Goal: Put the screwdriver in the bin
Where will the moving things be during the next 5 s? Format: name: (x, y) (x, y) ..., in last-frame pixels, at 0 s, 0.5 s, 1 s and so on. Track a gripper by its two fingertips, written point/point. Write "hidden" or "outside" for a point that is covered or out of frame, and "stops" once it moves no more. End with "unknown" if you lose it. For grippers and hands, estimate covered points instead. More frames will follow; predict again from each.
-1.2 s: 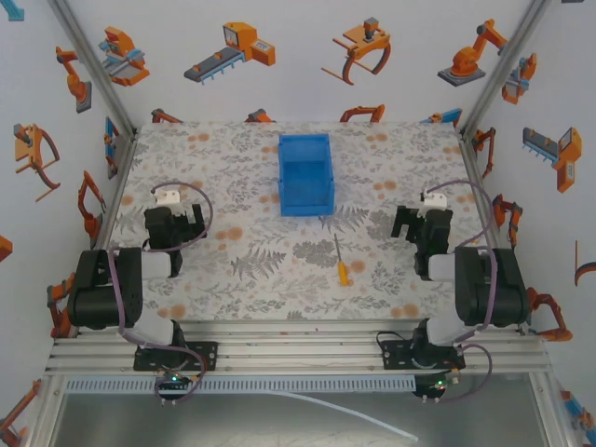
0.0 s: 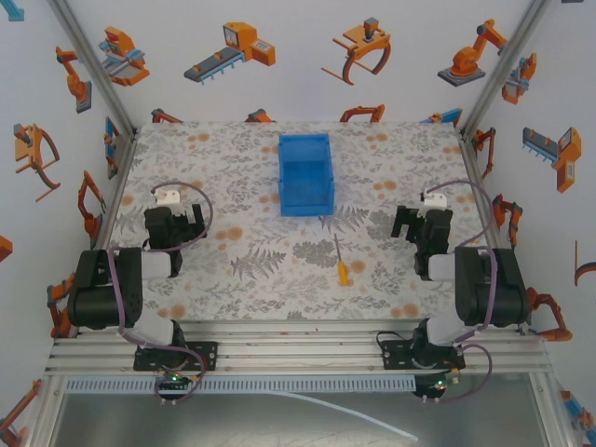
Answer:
yellow-handled screwdriver: (341, 264) (341, 264) (341, 264) (341, 264) (341, 264) (341, 264) (341, 264) (341, 264) (343, 259) (348, 249) (341, 228)
left gripper: (197, 206)/(168, 210) (196, 201)/(166, 205) (191, 182)/(158, 185) (190, 187)/(156, 187) (194, 210)/(159, 209) stops
right gripper: (395, 235)/(424, 241) (395, 235)/(425, 242) (405, 213)/(436, 226) (388, 223)/(420, 234) (349, 262)/(381, 264) (341, 266)/(367, 265) (339, 268)/(360, 266) (338, 269)/(353, 268) (339, 266)/(350, 264) (344, 257)/(355, 255) (337, 236)/(348, 234)

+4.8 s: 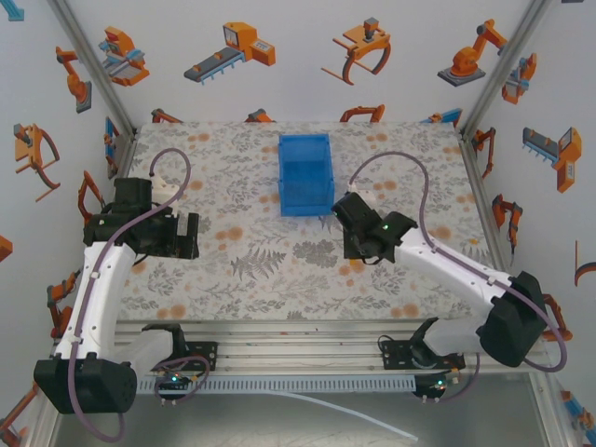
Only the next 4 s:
yellow-handled screwdriver: (351, 242) (326, 206) (305, 178) (302, 183) (300, 188) stops
left gripper: (194, 214)/(160, 213) (191, 213)/(158, 213) (189, 212)/(155, 212) (188, 212)/(154, 212) (187, 212)/(153, 212) (186, 210)/(153, 211) (183, 208)/(149, 210) (186, 218)/(155, 223) (193, 215)/(163, 220)
right gripper: (347, 251)/(359, 250) (322, 213)/(333, 211) (301, 183)/(312, 181) (298, 186)/(313, 184) (295, 190)/(314, 186) (298, 178)/(322, 173) (337, 205)/(373, 207) (380, 241)/(417, 248) (396, 239)/(429, 246)

